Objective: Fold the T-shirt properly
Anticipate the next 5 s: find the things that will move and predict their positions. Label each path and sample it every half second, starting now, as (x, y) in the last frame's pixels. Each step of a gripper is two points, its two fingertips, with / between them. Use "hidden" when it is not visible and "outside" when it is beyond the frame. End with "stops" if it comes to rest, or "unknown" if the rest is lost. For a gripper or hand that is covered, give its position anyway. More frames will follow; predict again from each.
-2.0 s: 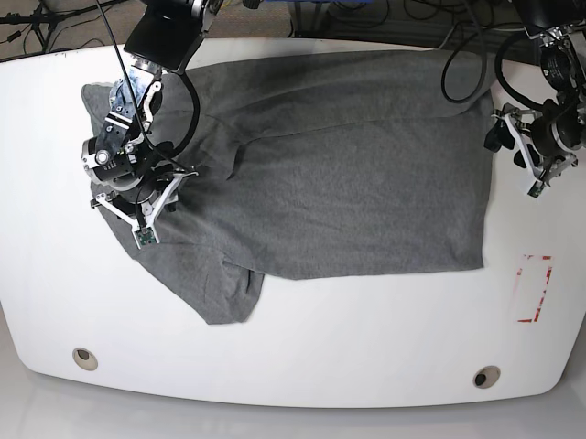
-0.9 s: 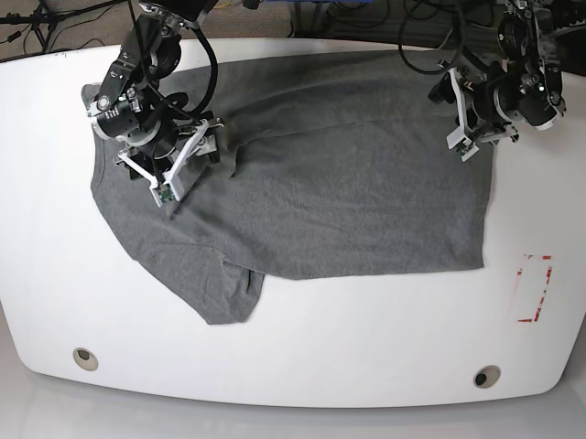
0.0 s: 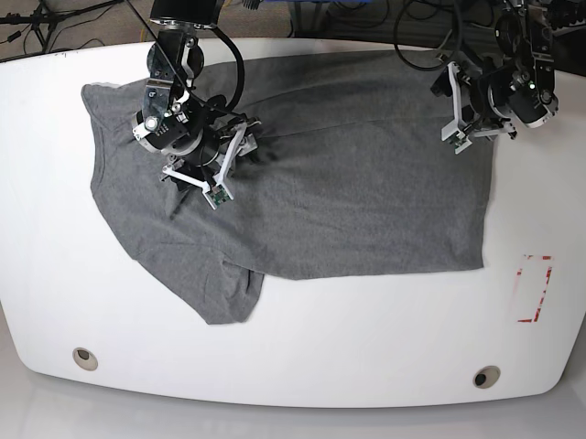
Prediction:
robot's left gripper: (455, 120)/(433, 98) (455, 120)/(433, 98) (455, 120)/(434, 99) (455, 120)/(434, 99) (456, 121)/(435, 99) (458, 121)/(437, 99) (431, 124)/(411, 100) (425, 112)/(405, 88) (443, 123)/(422, 100) (444, 125)/(422, 103) (450, 123)/(428, 101)
robot's right gripper: (252, 162)/(218, 179) (244, 167)/(232, 173) (232, 170)/(228, 172) (241, 191)/(240, 191) (249, 199)/(247, 200) (249, 204)/(210, 224) (153, 169)/(139, 172) (118, 135)/(89, 136) (112, 116)/(77, 115) (109, 115)/(97, 113) (102, 86)/(98, 86)

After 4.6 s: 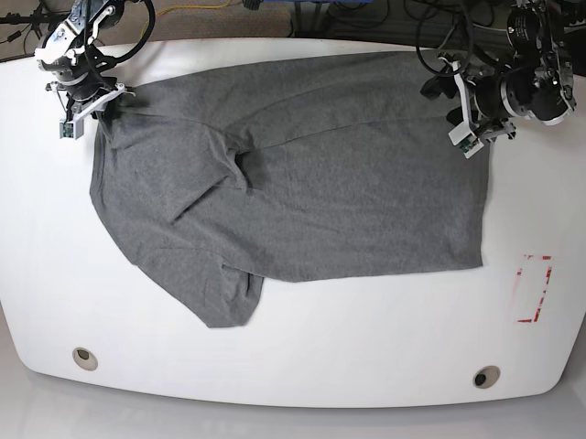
grey T-shirt: (291, 174) (285, 164) (279, 156) stops
robot's left gripper: (445, 124)/(423, 102) (450, 123)/(428, 101) (451, 132)/(429, 110) (457, 151)/(435, 129) (463, 213)/(438, 191) (479, 263)/(451, 247) (476, 263)/(448, 248) (479, 261)/(452, 247) (496, 269)/(469, 261) (494, 273)/(459, 274) (463, 273)/(431, 278)
robot's right gripper: (106, 111)/(101, 111) (103, 78)/(99, 77) (117, 78)/(86, 77) (91, 116)/(55, 115) (108, 188)/(74, 187) (115, 237)/(85, 234) (127, 233)/(99, 230) (148, 236)/(120, 233) (137, 232)/(135, 232) (146, 233)/(145, 233) (146, 233)/(145, 233)

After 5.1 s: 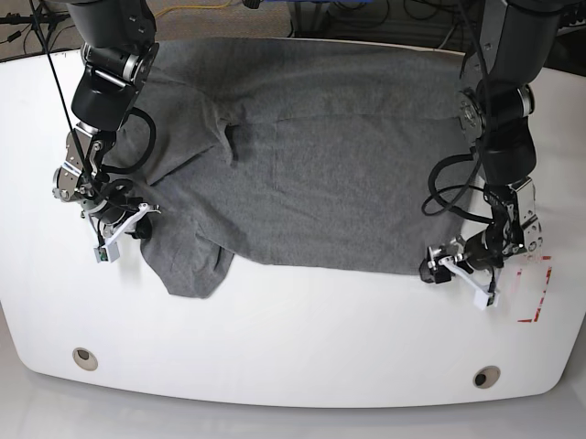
grey T-shirt: (281, 156) (281, 156) (281, 156) (282, 163) (285, 168) (289, 160) (299, 145) (313, 130) (319, 124) stops
robot's left gripper: (460, 275)/(428, 281) (441, 279)/(413, 285) (428, 274)/(426, 275) (433, 282)/(432, 282) (448, 297)/(446, 298) (465, 279)/(463, 279) (484, 226)/(482, 225) (501, 178)/(499, 178) (493, 155)/(492, 154) stops
robot's right gripper: (146, 233)/(145, 233) (146, 233)/(145, 233) (147, 234)/(145, 234) (137, 246)/(135, 247) (112, 260)/(111, 261) (96, 247)/(95, 248) (100, 207)/(99, 208) (93, 160)/(91, 160) (111, 151)/(106, 152) (133, 198)/(90, 205) (170, 191)/(129, 199)

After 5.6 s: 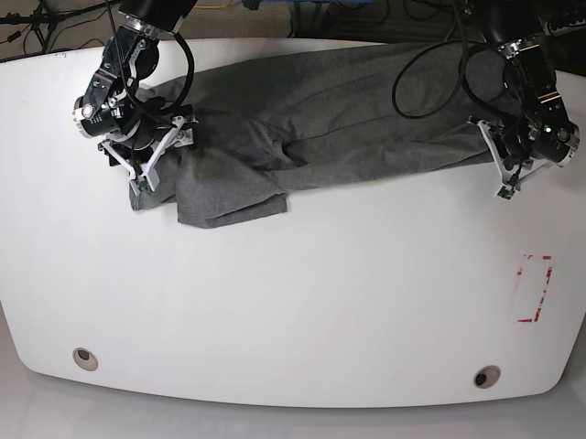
grey T-shirt: (319, 124) (319, 124) (319, 124) (319, 124) (319, 124) (318, 123) (318, 122) (316, 120) (314, 117) (310, 110) (308, 101)
robot's left gripper: (496, 158)/(495, 157) (496, 158)/(494, 157) (493, 158)/(491, 157) (493, 158)/(491, 157) (493, 158)/(491, 157) (493, 158)/(491, 157) (488, 166)/(487, 165) (497, 177)/(495, 176) (497, 170)/(495, 169) (491, 144)/(489, 143) (479, 118)/(478, 117)
robot's right gripper: (191, 148)/(151, 156) (195, 148)/(156, 156) (218, 146)/(179, 160) (204, 156)/(191, 161) (204, 149)/(193, 152) (194, 151)/(193, 151) (179, 158)/(178, 158) (153, 156)/(152, 156) (148, 147)/(147, 148) (131, 142)/(130, 143) (132, 120)/(131, 121)

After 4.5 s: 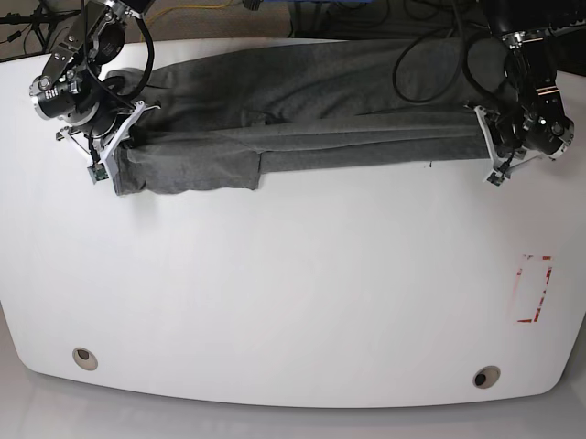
grey T-shirt: (310, 110) (308, 101) (307, 98) (307, 98) (307, 98) (307, 98) (309, 120) (307, 149) (306, 155) stops
robot's left gripper: (491, 144)/(489, 143) (479, 118)/(478, 117) (497, 129)/(474, 111) (479, 157)/(456, 140) (479, 153)/(460, 143) (480, 120)/(476, 117) (481, 145)/(476, 143) (475, 192)/(471, 190) (478, 202)/(461, 196) (474, 210)/(453, 204) (470, 221)/(450, 216)
robot's right gripper: (131, 142)/(130, 143) (132, 120)/(131, 121) (147, 111)/(105, 120) (148, 149)/(107, 157) (157, 154)/(151, 155) (167, 139)/(160, 141) (171, 137)/(165, 139) (168, 160)/(162, 161) (151, 170)/(145, 171) (164, 206)/(122, 214) (194, 204)/(159, 213)

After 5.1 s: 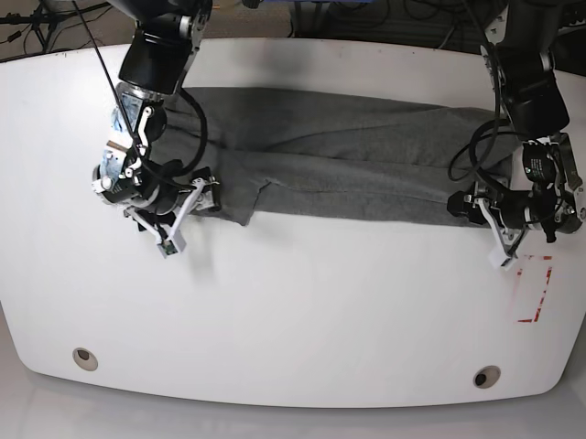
robot's left gripper: (470, 222)/(450, 217) (475, 216)/(455, 210) (477, 207)/(456, 199) (477, 206)/(456, 198) (477, 206)/(456, 197) (477, 205)/(457, 197) (480, 203)/(459, 194) (481, 199)/(459, 191) (480, 201)/(459, 193) (492, 230)/(472, 226) (511, 198)/(487, 198)
robot's right gripper: (211, 208)/(176, 218) (256, 222)/(224, 229) (242, 227)/(225, 230) (240, 222)/(233, 224) (229, 227)/(228, 227) (211, 221)/(210, 221) (210, 180)/(209, 181) (229, 141)/(216, 146) (220, 159)/(206, 164) (210, 162)/(202, 165) (216, 162)/(208, 165)

